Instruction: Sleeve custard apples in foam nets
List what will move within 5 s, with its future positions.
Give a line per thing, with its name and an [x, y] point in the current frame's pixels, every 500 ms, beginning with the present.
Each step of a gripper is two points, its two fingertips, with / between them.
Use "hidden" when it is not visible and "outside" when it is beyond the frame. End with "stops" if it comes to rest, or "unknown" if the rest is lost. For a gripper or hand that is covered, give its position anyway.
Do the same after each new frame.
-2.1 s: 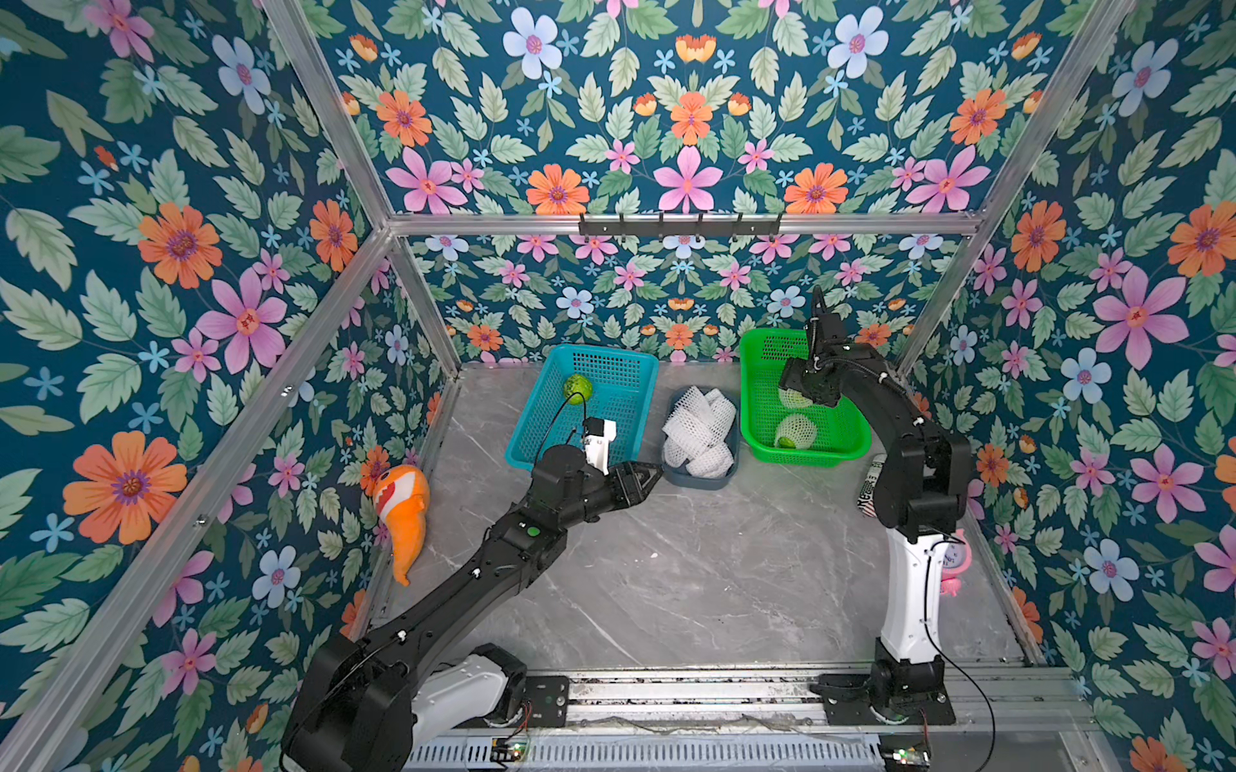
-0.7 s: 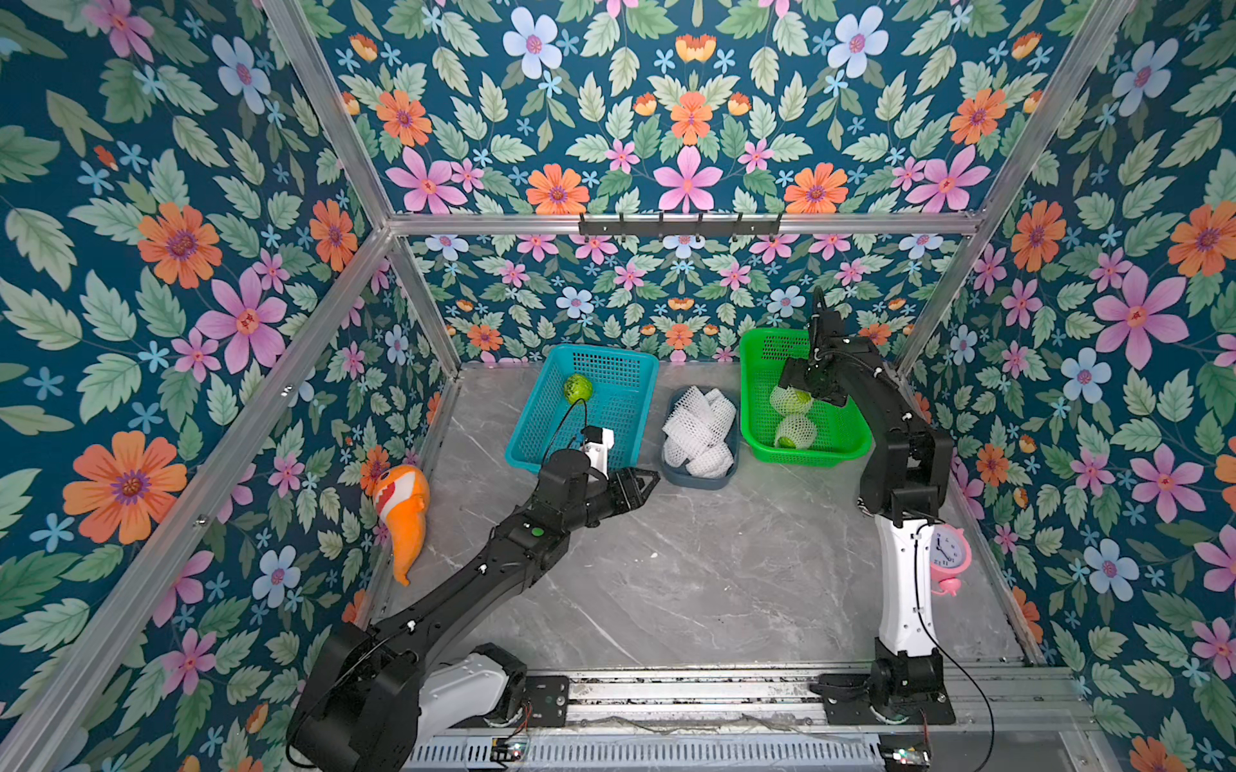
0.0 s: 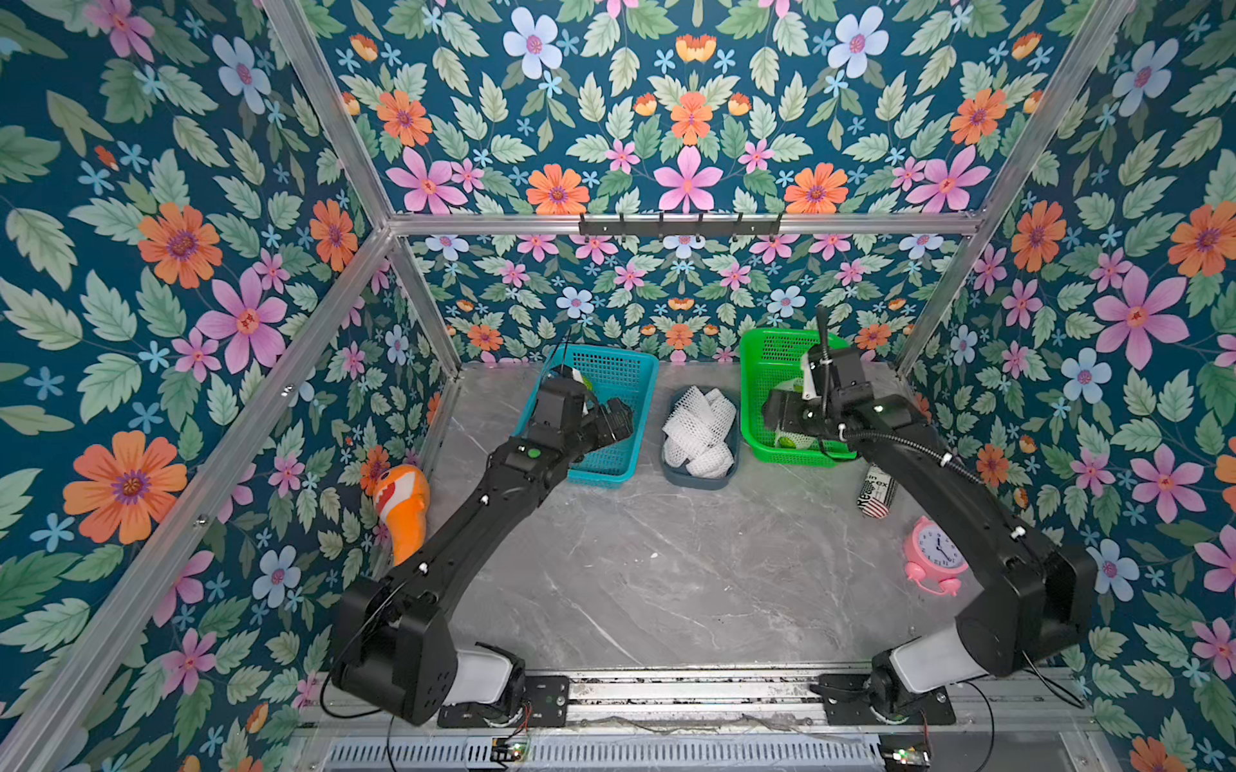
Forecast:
left gripper: [631, 425]/[624, 403] [622, 378]/[606, 369] [608, 384]/[587, 374] [606, 387]/[583, 377] [603, 389]/[580, 379] [601, 389]/[579, 380] [604, 385]/[583, 378] [612, 378]/[589, 371] [614, 382]/[591, 371] [605, 388]/[585, 376] [603, 386]/[585, 375]
right gripper: [765, 405]/[767, 427] [742, 475]/[747, 502] [755, 486]/[767, 517] [764, 487]/[780, 522] [772, 488]/[789, 524] stops

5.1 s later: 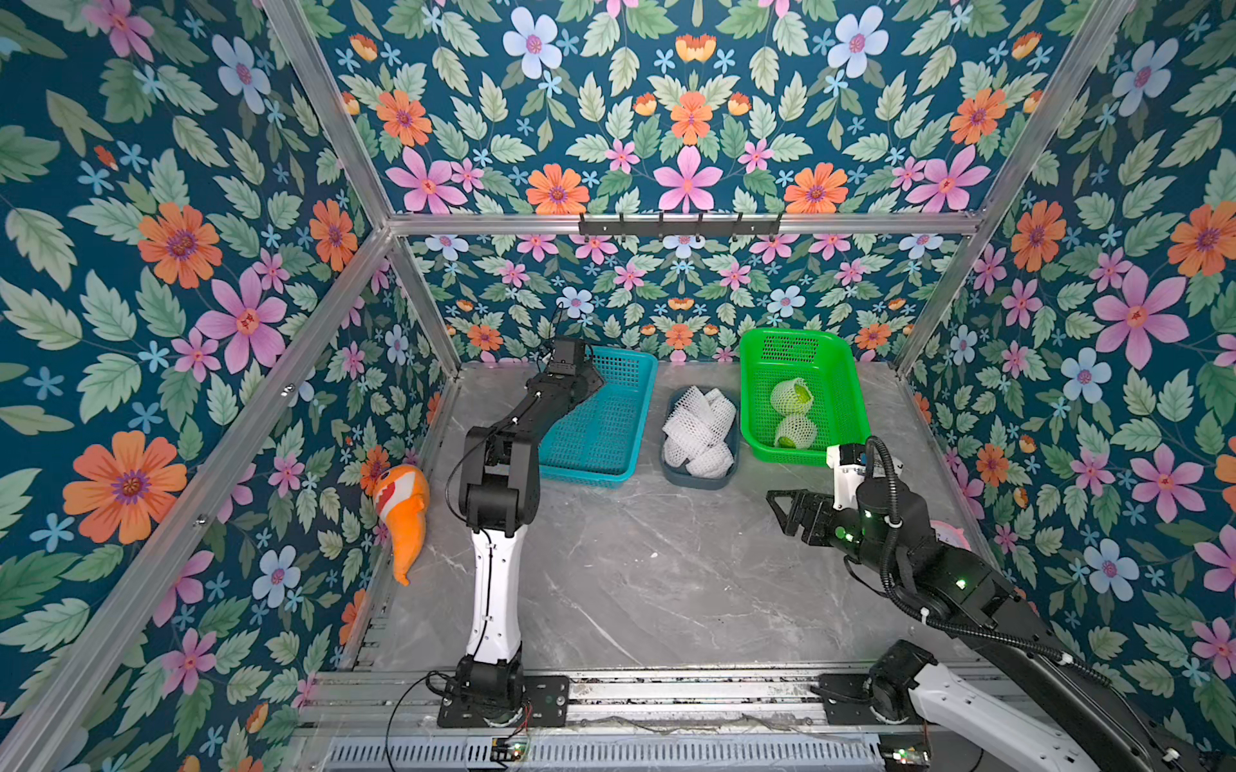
green custard apple: hidden hidden [618, 428] hidden hidden hidden [699, 540] stops
left gripper: [603, 386]/[585, 374] [612, 396]/[597, 378] [631, 442]/[624, 417] [658, 482]/[654, 455] [684, 523]/[684, 493] [711, 564]/[715, 531] [696, 538]/[700, 502] [655, 522]/[652, 494] [644, 522]/[642, 496] stops
right gripper: [767, 494]/[786, 533] [759, 496]/[778, 531] [751, 492]/[767, 525] [751, 493]/[765, 524] [751, 493]/[763, 524] [751, 494]/[761, 523] [740, 468]/[748, 494] [708, 440]/[708, 459] [696, 428]/[694, 448] stops

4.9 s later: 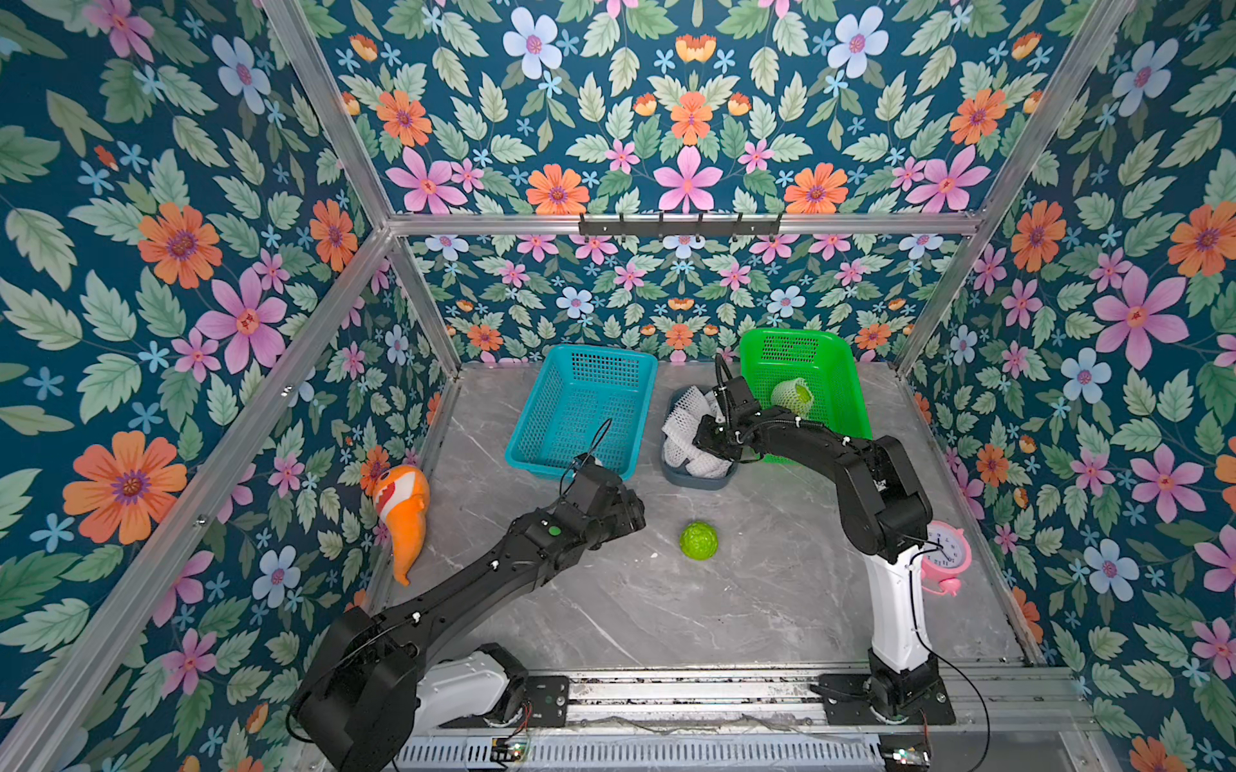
left gripper: [643, 525]/[641, 500] [645, 525]/[643, 502] [641, 506]/[637, 484] [635, 438]/[633, 415] [662, 411]/[662, 400] [689, 427]/[688, 421] [689, 427]/[688, 421] [688, 427]/[686, 421] [688, 427]/[686, 421] [686, 427]/[684, 421] [662, 415]/[662, 407]
right gripper: [695, 436]/[695, 444] [699, 432]/[699, 440] [707, 428]/[707, 436] [720, 436]/[720, 442] [730, 452]/[732, 457] [726, 455]/[728, 461] [728, 457]/[732, 465] [717, 454]/[726, 467] [713, 446]/[724, 461] [711, 444]/[723, 460] [716, 425]/[725, 437]

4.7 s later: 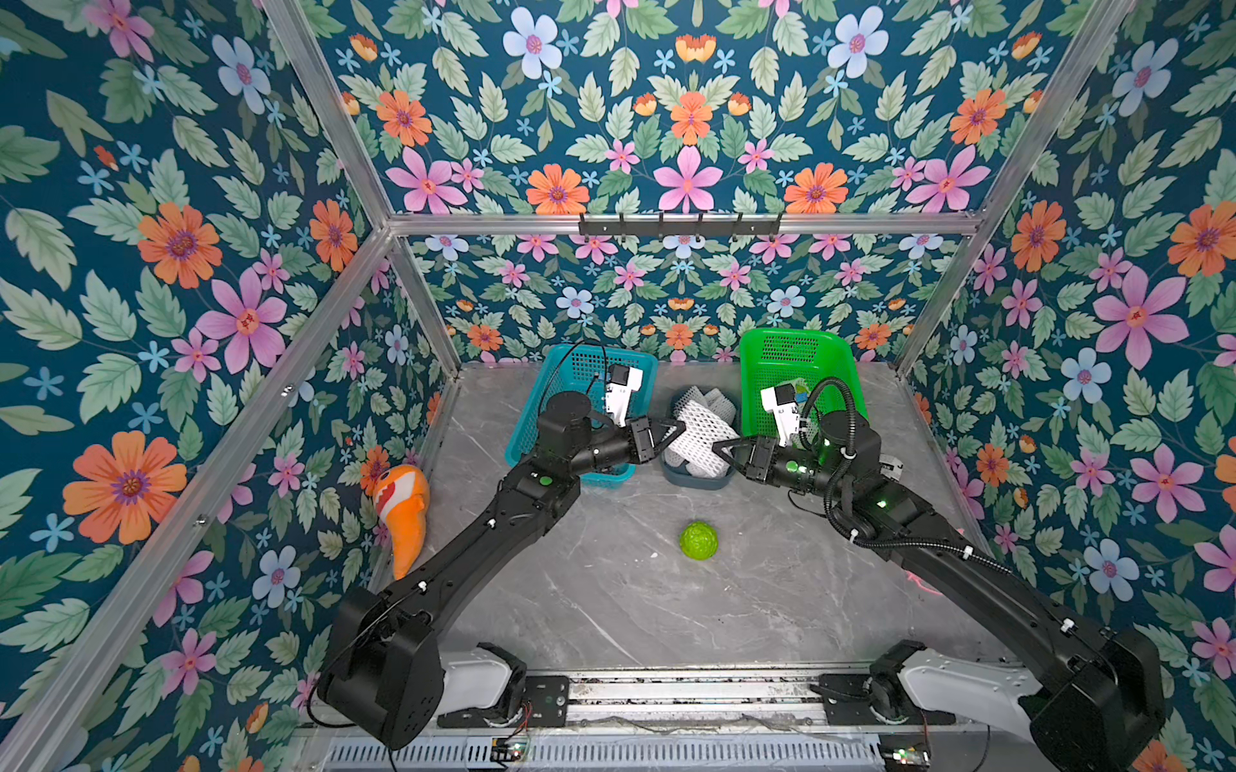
white foam net: [701, 438] [707, 405] [676, 384] [676, 381] [676, 378] [676, 376] [680, 374] [670, 367] [668, 367] [674, 375] [678, 379]
left gripper: [686, 427]/[684, 421] [647, 407]/[647, 398] [655, 407]/[643, 390] [661, 407]/[650, 389] [666, 407]/[657, 388] [674, 409]/[664, 388] [676, 409]/[666, 388] [668, 401]/[662, 386] [661, 394]/[657, 386] stops
right gripper: [711, 444]/[722, 459] [720, 413]/[726, 423] [691, 392]/[695, 400] [686, 389]/[689, 397] [680, 386]/[684, 394] [680, 382]/[684, 392] [686, 382]/[688, 390] [682, 378]/[684, 386] [682, 380]/[684, 388] [682, 388]/[685, 395] [686, 391]/[688, 398]

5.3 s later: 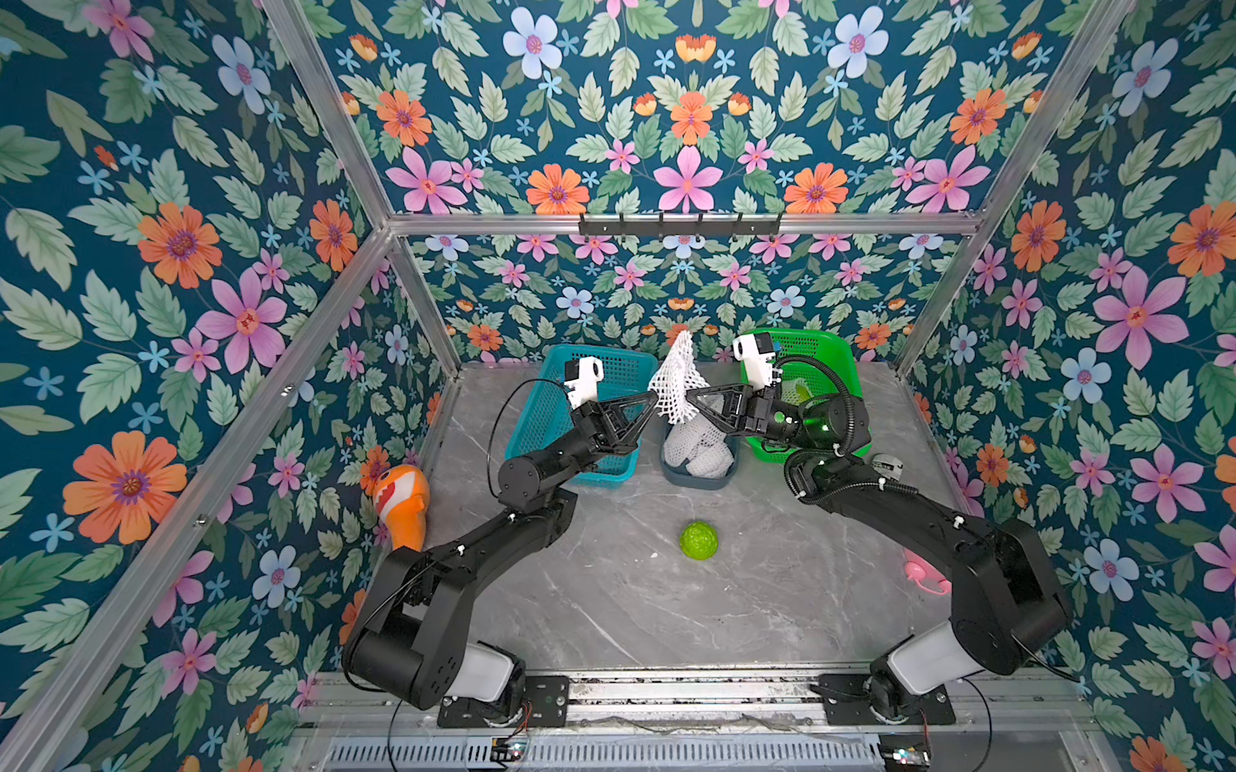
white foam net: [678, 380] [685, 403] [692, 427] [696, 448] [697, 473] [697, 499] [696, 510] [696, 517] [697, 528] [697, 541] [695, 544]
left gripper: [659, 400]/[657, 394] [665, 418]/[663, 412] [669, 438]/[667, 432] [675, 463]/[673, 457] [676, 489]/[674, 483] [681, 513]/[679, 507] [680, 525]/[678, 519] [679, 533]/[677, 527] [676, 542]/[674, 537] [678, 552]/[676, 546] [677, 557]/[675, 551]
right gripper: [686, 392]/[688, 400] [695, 411]/[697, 418] [704, 432]/[706, 438] [707, 452]/[709, 458] [708, 475]/[710, 481] [704, 499]/[706, 505] [701, 511]/[703, 517] [704, 518]/[706, 524] [707, 532]/[709, 538] [709, 546]/[711, 552] [706, 551]/[708, 557]

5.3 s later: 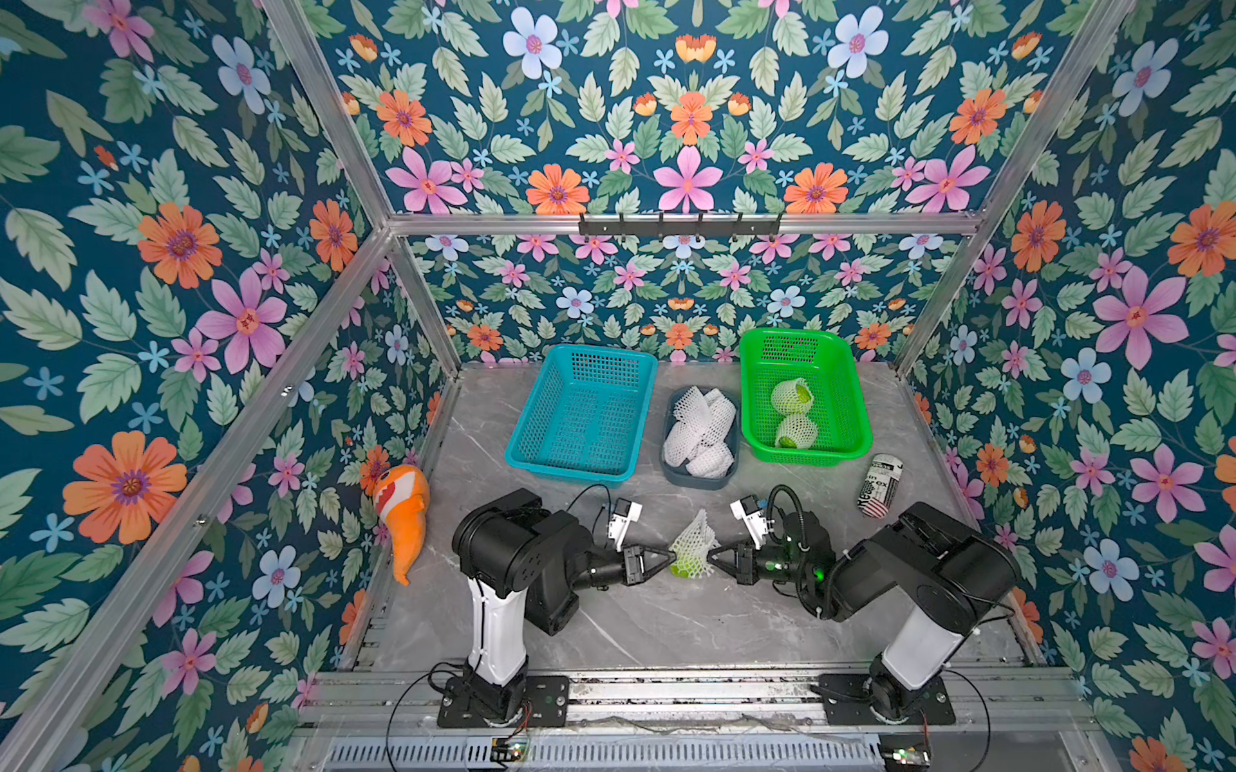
green custard apple: [688, 558] [686, 558] [684, 554] [684, 543] [685, 537] [683, 532] stops
white foam net: [693, 546] [689, 550] [688, 552] [688, 542] [687, 537] [685, 532] stops
right gripper: [705, 554]/[707, 560] [701, 556]/[703, 562] [701, 554]/[703, 560] [701, 543]/[703, 549] [701, 537]/[703, 543] [701, 532]/[703, 538] [699, 531]/[701, 537] [699, 525]/[701, 531] [707, 519]/[709, 525] [704, 499]/[706, 505] [693, 494]/[695, 502]

